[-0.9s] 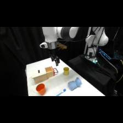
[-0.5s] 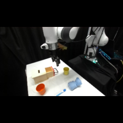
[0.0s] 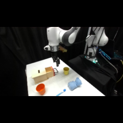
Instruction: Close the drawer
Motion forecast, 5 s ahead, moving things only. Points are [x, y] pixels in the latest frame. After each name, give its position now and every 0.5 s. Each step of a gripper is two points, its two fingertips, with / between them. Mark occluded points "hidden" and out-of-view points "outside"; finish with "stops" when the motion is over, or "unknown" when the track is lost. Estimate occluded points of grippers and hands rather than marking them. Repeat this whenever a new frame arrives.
wooden drawer with red front and black handle: [49, 72] [49, 72] [49, 72] [49, 72] [49, 72] [49, 72] [49, 72] [48, 73] [47, 73] [45, 74] [42, 75]
gripper: [54, 62]/[58, 66] [55, 63]/[57, 67] [55, 64]/[58, 68] [55, 66]/[57, 70] [55, 68]/[57, 72] [56, 70]/[58, 74] [55, 71]/[56, 75] [54, 70]/[56, 75] [52, 70]/[54, 75] [50, 71]/[52, 76] [48, 73]/[50, 78]

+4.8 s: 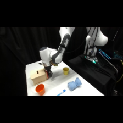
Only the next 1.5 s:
wooden drawer with red front and black handle: [43, 75] [40, 76] stops
gripper: [49, 72]/[51, 77] [46, 73]/[48, 78] [47, 71]/[49, 76] [48, 66]/[50, 70]

